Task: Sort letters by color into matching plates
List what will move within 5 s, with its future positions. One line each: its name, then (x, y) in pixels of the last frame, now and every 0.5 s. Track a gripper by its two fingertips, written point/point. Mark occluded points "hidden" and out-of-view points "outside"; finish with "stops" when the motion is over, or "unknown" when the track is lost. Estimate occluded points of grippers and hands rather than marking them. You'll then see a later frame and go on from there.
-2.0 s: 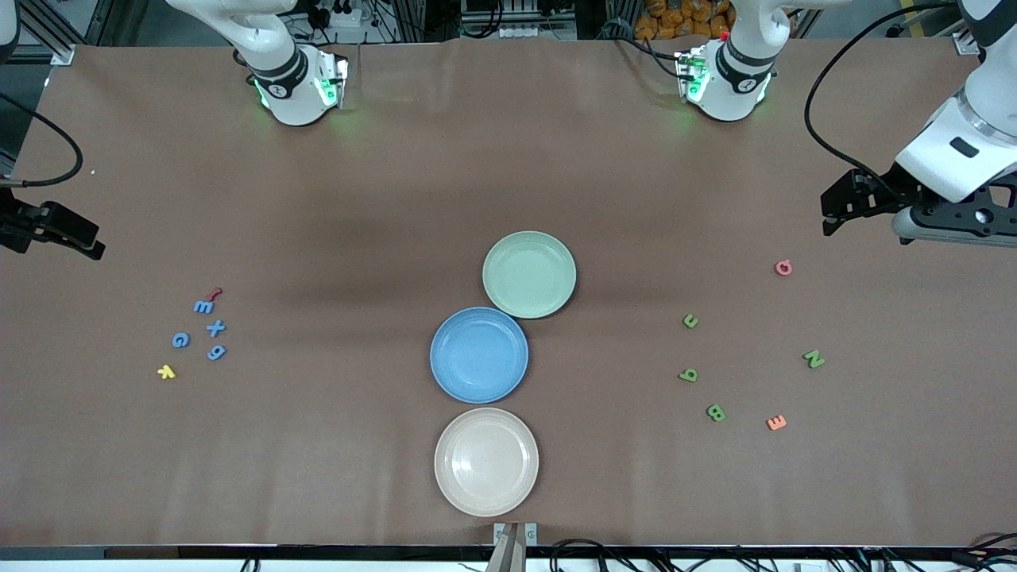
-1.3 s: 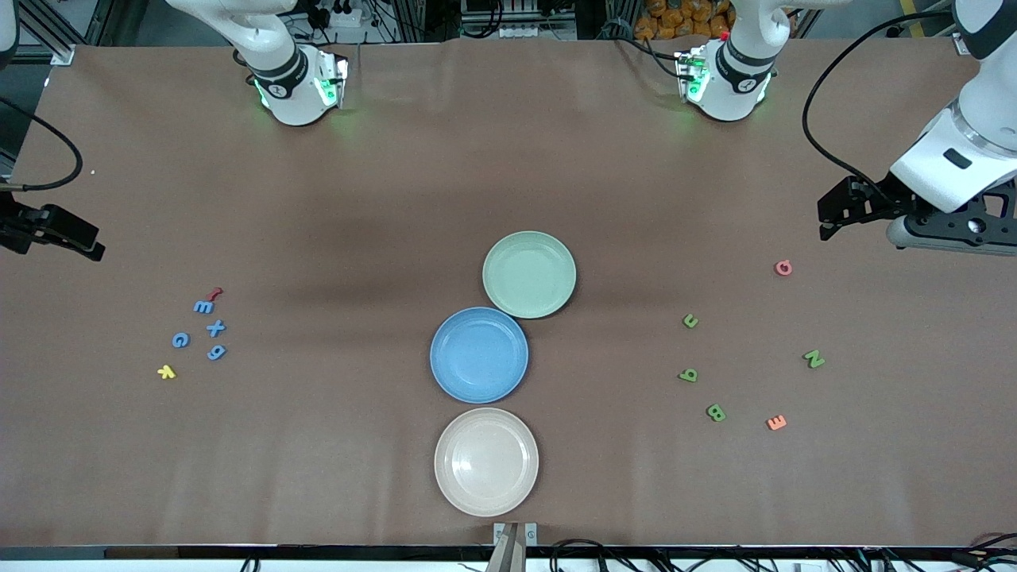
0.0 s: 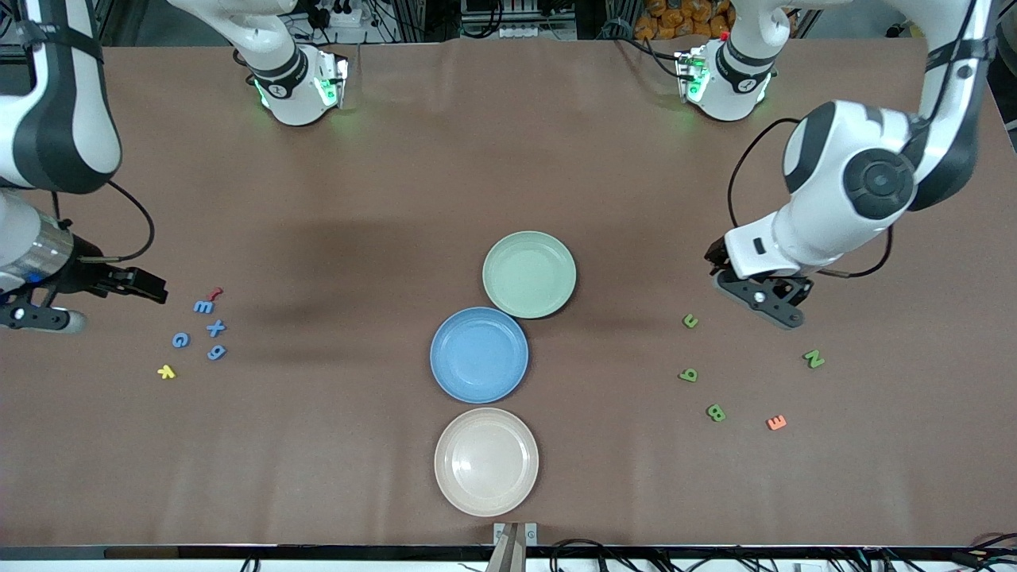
robot's left gripper: (715, 273)/(763, 299) (679, 290)/(716, 320) (673, 300)/(703, 331) (677, 304)/(707, 335) (677, 308)/(707, 338) (680, 307)/(710, 337) (680, 313)/(702, 329) (682, 317)/(692, 324) (668, 319)/(678, 325) (610, 297)/(622, 302) (550, 263)/(562, 267)
robot's right gripper: (110, 292)/(163, 298) (160, 305)/(202, 313) (183, 324)/(224, 329) (187, 341)/(227, 345) (196, 345)/(235, 349) (199, 346)/(237, 350) (205, 347)/(236, 350) (209, 348)/(231, 350) stops

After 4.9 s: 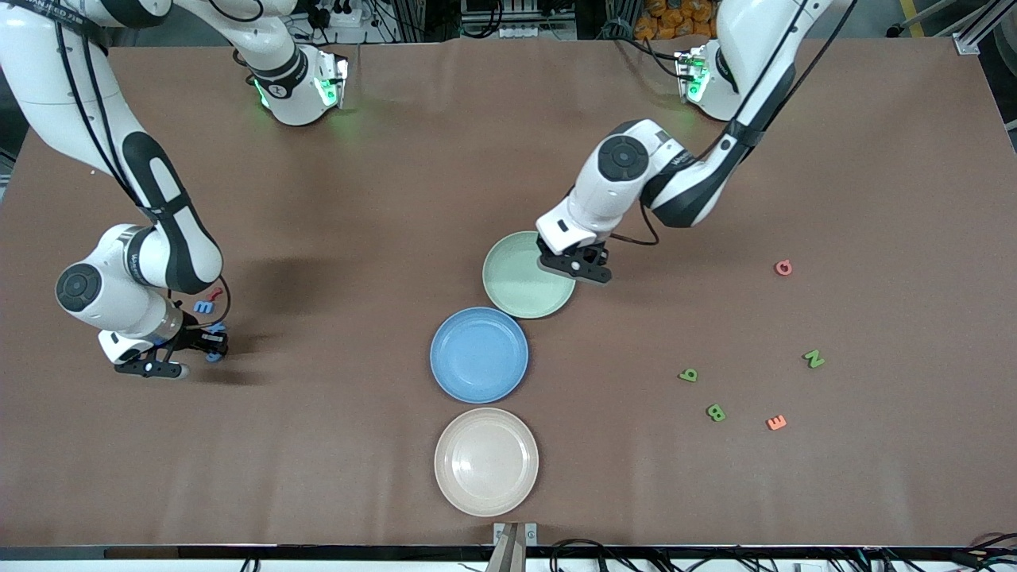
blue lowercase letter g: (214, 354) (214, 357) (228, 357) (266, 356) (345, 349) (415, 345) (454, 352) (464, 356) stops
robot's left gripper: (556, 266)/(567, 270) (542, 262)/(559, 266) (547, 272)/(589, 280) (610, 330)/(654, 332) (656, 360)/(692, 340) (697, 383)/(716, 348) (727, 391)/(731, 351) (718, 391)/(719, 350) (686, 391)/(691, 351) stops
robot's right gripper: (211, 349)/(223, 350) (211, 353)/(223, 354) (216, 354)/(228, 355) (261, 349)/(274, 350) (342, 343)/(355, 344) (411, 337)/(424, 339) (455, 345)/(468, 347) (451, 347)/(477, 350) (399, 356)/(441, 361) (287, 373)/(330, 373) (222, 368)/(264, 357)

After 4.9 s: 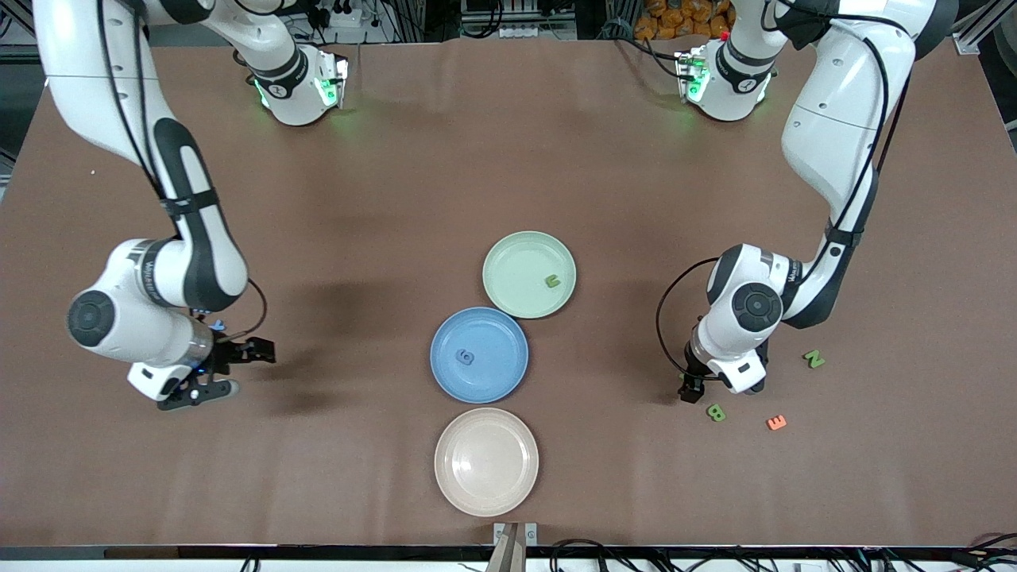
green letter P: hidden (688, 375) (688, 375) (688, 375) (688, 375) hidden hidden hidden hidden hidden (523, 268)
robot's left gripper: (685, 391)/(690, 352) (686, 391)/(692, 351) (687, 389)/(690, 359) (690, 379)/(690, 373) (690, 375)/(690, 375) (666, 361)/(666, 361) (576, 298)/(576, 298) (524, 249)/(524, 249) (528, 254)/(528, 253) (524, 272)/(544, 253) (579, 327)/(609, 296)
robot's right gripper: (232, 369)/(274, 359) (177, 357)/(217, 338) (177, 343)/(217, 325) (195, 332)/(233, 315) (198, 328)/(236, 311) (195, 329)/(232, 312) (201, 328)/(231, 314) (207, 327)/(228, 318) (209, 327)/(226, 320) stops

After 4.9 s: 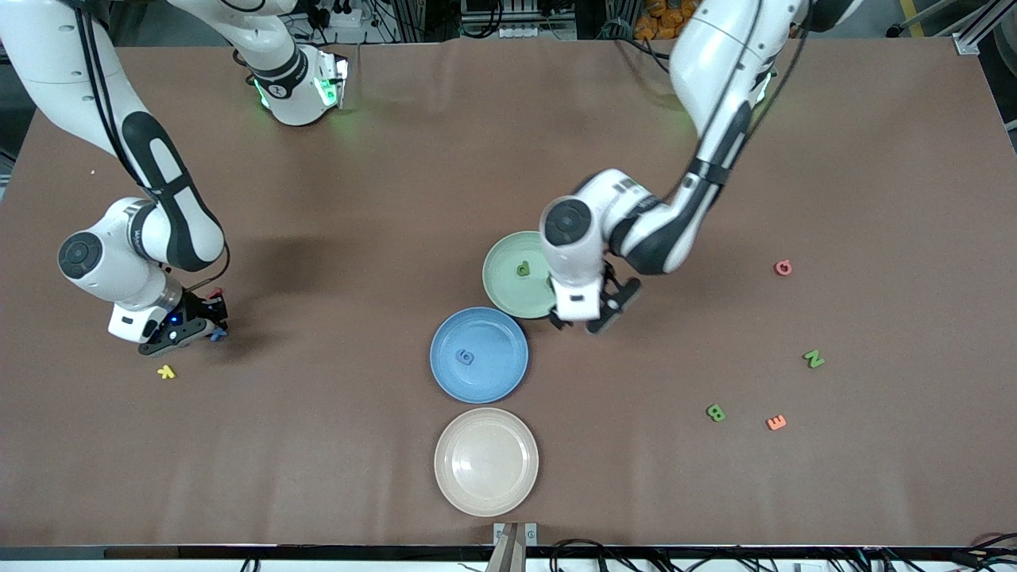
blue letter X: (218, 334) (219, 337) (230, 341) (267, 347) (307, 353) (360, 357) (416, 357) (461, 350) (481, 345) stops
robot's left gripper: (567, 319)/(596, 289) (642, 356)/(675, 328) (672, 364)/(709, 340) (711, 377)/(749, 353) (735, 372)/(778, 358) (772, 376)/(811, 361) (791, 375)/(827, 357) (800, 368)/(836, 351) (798, 367)/(833, 350) (795, 367)/(831, 350) (811, 368)/(825, 361)
robot's right gripper: (208, 331)/(223, 325) (209, 334)/(224, 328) (222, 338)/(237, 333) (252, 344)/(267, 342) (301, 347)/(316, 348) (351, 353)/(367, 355) (412, 351)/(428, 352) (454, 347)/(469, 348) (462, 340)/(492, 340) (432, 347)/(473, 348) (374, 368)/(415, 373)

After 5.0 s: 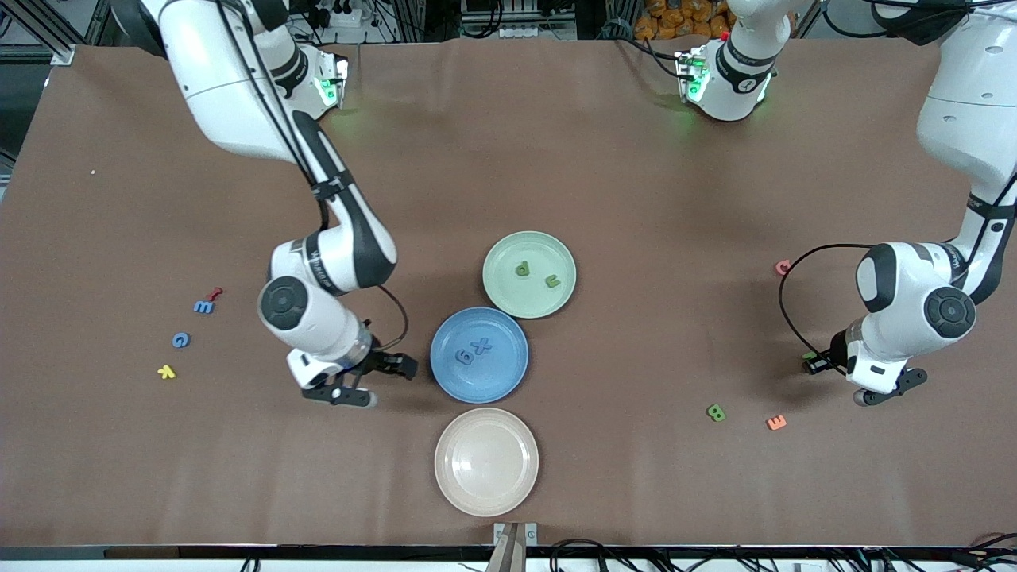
green letter N: (814, 359) hidden hidden hidden hidden hidden hidden hidden (531, 283) stops
robot's left gripper: (811, 368)/(825, 361) (807, 371)/(820, 364) (739, 374)/(754, 370) (675, 358)/(691, 354) (595, 320)/(611, 315) (534, 274)/(549, 268) (532, 276)/(555, 266) (572, 316)/(611, 299) (649, 358)/(687, 337) (692, 383)/(732, 365) (701, 405)/(738, 386)
robot's right gripper: (370, 369)/(411, 374) (277, 375)/(319, 381) (210, 365)/(252, 375) (172, 355)/(215, 359) (155, 346)/(197, 339) (145, 341)/(187, 331) (151, 340)/(193, 331) (162, 340)/(197, 332) (172, 341)/(192, 336) stops

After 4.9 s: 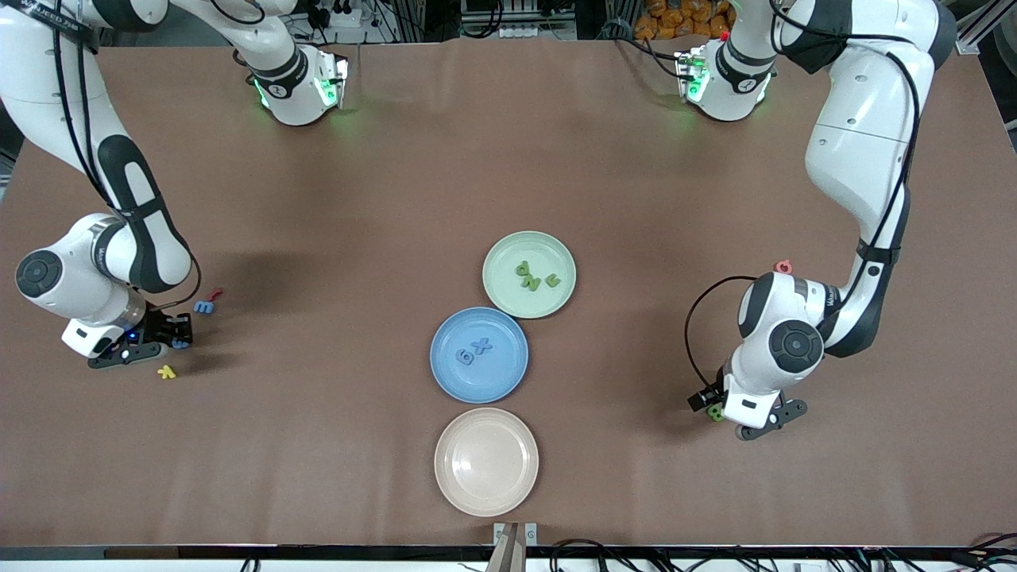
green letter B: (715, 413) (715, 413) (715, 413) hidden hidden hidden hidden hidden hidden hidden (532, 259)
blue capital letter G: (181, 342) (180, 347) (203, 361) (248, 369) (309, 373) (371, 374) (433, 362) (470, 355) (480, 356) stops
robot's left gripper: (701, 403)/(738, 384) (708, 409)/(745, 390) (709, 414)/(746, 396) (711, 414)/(735, 402) (715, 414)/(727, 408) (695, 407)/(707, 400) (627, 357)/(637, 349) (584, 305)/(594, 297) (553, 264)/(563, 256) (543, 248)/(557, 237) (538, 267)/(571, 243)
robot's right gripper: (173, 342)/(188, 338) (170, 347)/(185, 344) (188, 360)/(203, 358) (234, 370)/(249, 371) (298, 376)/(312, 378) (368, 369)/(381, 373) (433, 360)/(447, 364) (466, 344)/(481, 349) (448, 341)/(485, 351) (382, 354)/(421, 363) (300, 371)/(339, 377)

